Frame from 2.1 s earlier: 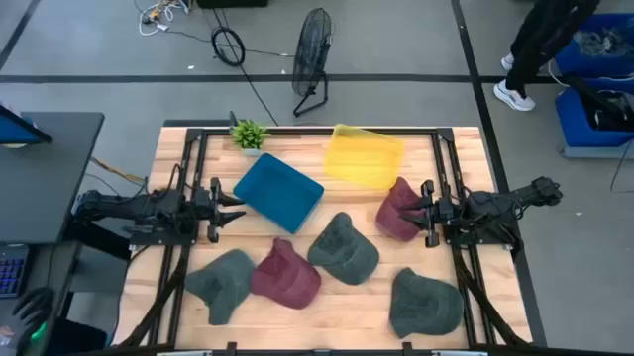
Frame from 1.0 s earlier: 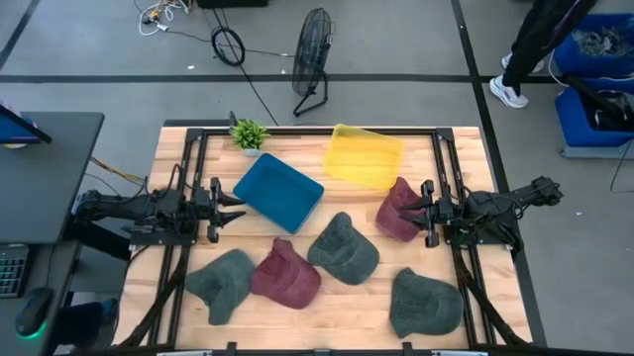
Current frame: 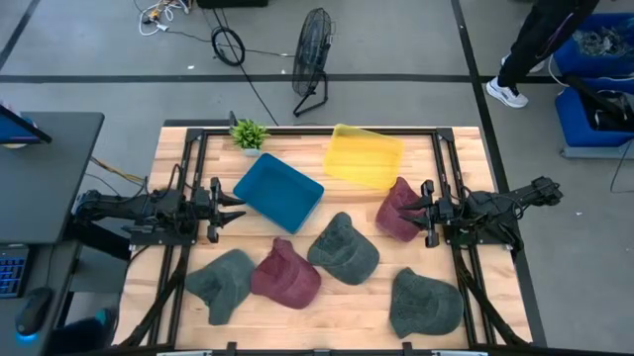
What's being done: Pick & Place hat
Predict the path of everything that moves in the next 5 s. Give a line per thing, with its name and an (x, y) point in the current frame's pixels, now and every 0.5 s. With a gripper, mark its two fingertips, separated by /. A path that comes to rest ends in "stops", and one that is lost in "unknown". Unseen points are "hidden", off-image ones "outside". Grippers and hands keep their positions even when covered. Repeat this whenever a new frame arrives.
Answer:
robot's left gripper: (245, 203)/(245, 212) (245, 203)/(245, 212) (245, 203)/(245, 212) (245, 203)/(245, 212) (245, 203)/(245, 212) (245, 203)/(245, 212) (245, 203)/(245, 212) (243, 198)/(242, 208) (240, 194)/(239, 203) (238, 191)/(238, 199) (237, 177)/(238, 188)
robot's right gripper: (399, 216)/(398, 209) (399, 216)/(398, 209) (399, 216)/(398, 209) (399, 216)/(398, 209) (399, 216)/(398, 209) (399, 216)/(398, 209) (399, 216)/(398, 209) (399, 216)/(398, 209) (400, 213)/(399, 206) (405, 197)/(406, 190) (412, 186)/(414, 174)

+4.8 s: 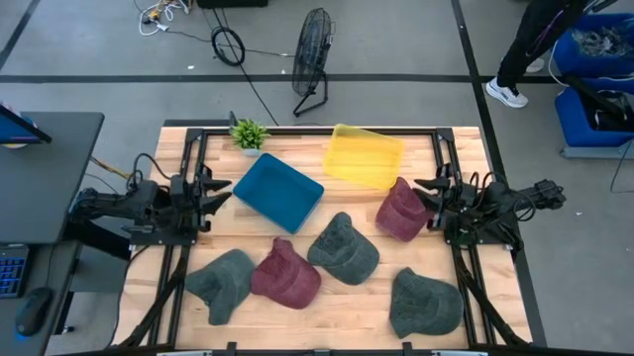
maroon cap: (401, 211) (401, 211) (401, 211) (397, 211) (385, 200) (413, 133) (382, 139) (367, 148) (366, 152) (365, 157) (365, 158)
robot's left gripper: (231, 182)/(231, 192) (261, 174)/(264, 191) (263, 151)/(272, 167) stops
robot's right gripper: (413, 188)/(415, 180) (393, 195)/(396, 183) (402, 211)/(409, 203) (400, 214)/(402, 212) (391, 195)/(392, 194) (412, 136)/(412, 136) (379, 136)/(380, 136) (366, 148)/(367, 148) (365, 148)/(368, 148) (361, 134)/(368, 133) (343, 178)/(344, 171)

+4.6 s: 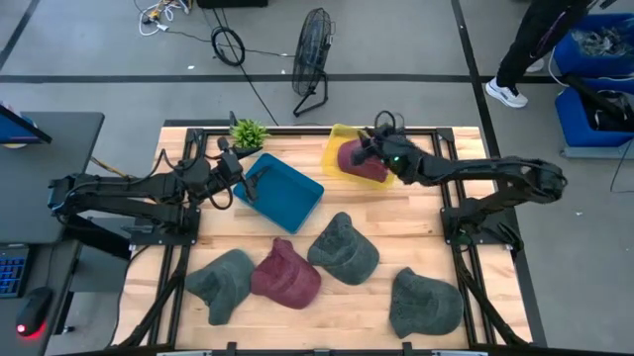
maroon cap: (286, 276) (286, 276) (286, 276) (286, 276) (286, 277) (289, 282) (292, 288) (292, 288) (290, 290) (291, 281) (296, 258)
robot's left gripper: (263, 148)/(272, 164) (272, 163)/(277, 180) (290, 225)/(288, 240) (283, 261)/(282, 274) (288, 274)/(291, 285) (290, 274)/(294, 282) (285, 278)/(286, 279) (286, 289)/(286, 301) (285, 281)/(285, 296) (280, 295)/(280, 296) (271, 273)/(271, 274)
robot's right gripper: (357, 133)/(363, 129) (343, 181)/(343, 174) (343, 173)/(344, 167) (345, 176)/(346, 170) (348, 178)/(349, 172) (350, 180)/(351, 174) (350, 189)/(350, 183) (351, 192)/(351, 186) (352, 193)/(352, 187) (353, 193)/(352, 187) (346, 213)/(344, 207)

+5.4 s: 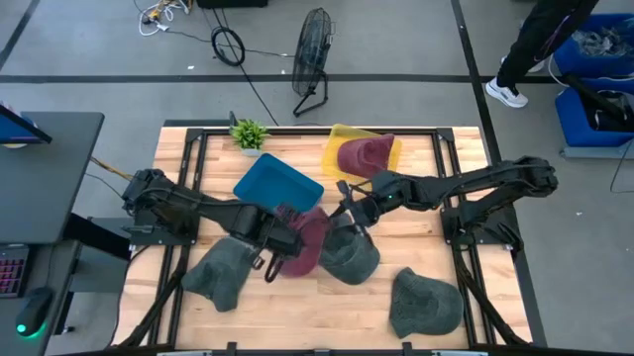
maroon cap: (300, 239) (302, 231) (303, 225) (302, 213) (330, 174) (360, 152) (362, 154) stops
robot's left gripper: (282, 236)/(282, 236) (291, 219)/(291, 219) (301, 212)/(301, 213) (302, 200)/(300, 204) (288, 137)/(287, 148) (277, 105)/(283, 117) (280, 108)/(285, 120) (280, 108)/(285, 121) (268, 118)/(273, 130) (265, 155)/(271, 168) (250, 186)/(255, 198)
robot's right gripper: (325, 230)/(322, 222) (314, 229)/(309, 210) (309, 227)/(308, 215) (311, 216)/(311, 215) (339, 159)/(339, 159) (361, 149)/(361, 149) (361, 148)/(361, 148) (361, 153)/(365, 148) (372, 159)/(378, 150) (363, 214)/(363, 204) (356, 248)/(353, 236)

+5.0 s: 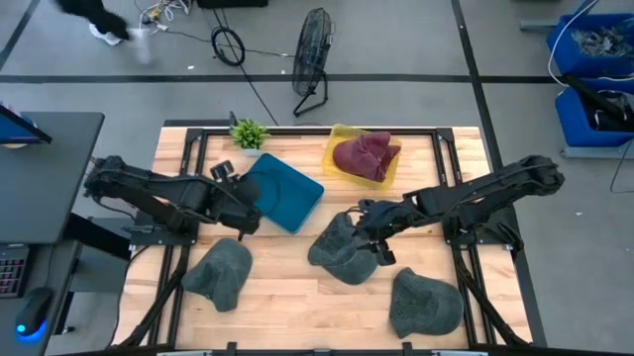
dark grey cap: (344, 250) (344, 250) (343, 250) (325, 218) (297, 181) (289, 190) (290, 195) stops
robot's left gripper: (250, 186)/(255, 198) (260, 211)/(261, 223) (259, 204)/(261, 216) (267, 198)/(269, 210) (262, 186)/(265, 198) (254, 185)/(257, 198) (253, 185)/(257, 197) (252, 185)/(256, 197) (252, 185)/(257, 197) (254, 185)/(258, 196) (257, 181)/(262, 193)
robot's right gripper: (356, 248)/(353, 236) (348, 257)/(344, 245) (345, 257)/(342, 249) (324, 228)/(324, 228) (286, 187)/(286, 187) (296, 201)/(295, 201) (299, 205)/(296, 200) (315, 211)/(311, 202) (375, 237)/(375, 229) (421, 289)/(427, 283) (424, 297)/(432, 292)

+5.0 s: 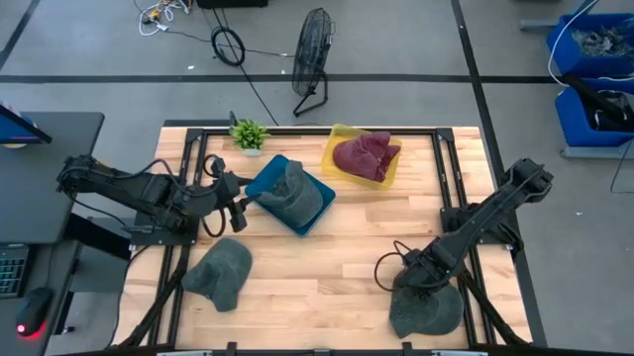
dark grey cap: (424, 304) (424, 302) (400, 276) (377, 251) (356, 230) (345, 228) (335, 225) (332, 229) (329, 232) (291, 210) (284, 200)
robot's left gripper: (257, 181)/(262, 193) (256, 182)/(261, 194) (258, 181)/(262, 193) (270, 195)/(273, 207) (322, 201)/(324, 213) (336, 205)/(336, 217) (332, 203)/(331, 215) (331, 202)/(330, 213) (327, 211)/(326, 212) (287, 190)/(286, 191) (283, 182)/(282, 183)
robot's right gripper: (424, 297)/(432, 292) (422, 290)/(430, 285) (424, 287)/(425, 287) (388, 241)/(388, 241) (358, 218)/(358, 218) (350, 213)/(351, 213) (340, 214)/(340, 214) (333, 214)/(333, 214) (336, 217)/(337, 213) (345, 208)/(347, 202) (343, 210)/(345, 203)

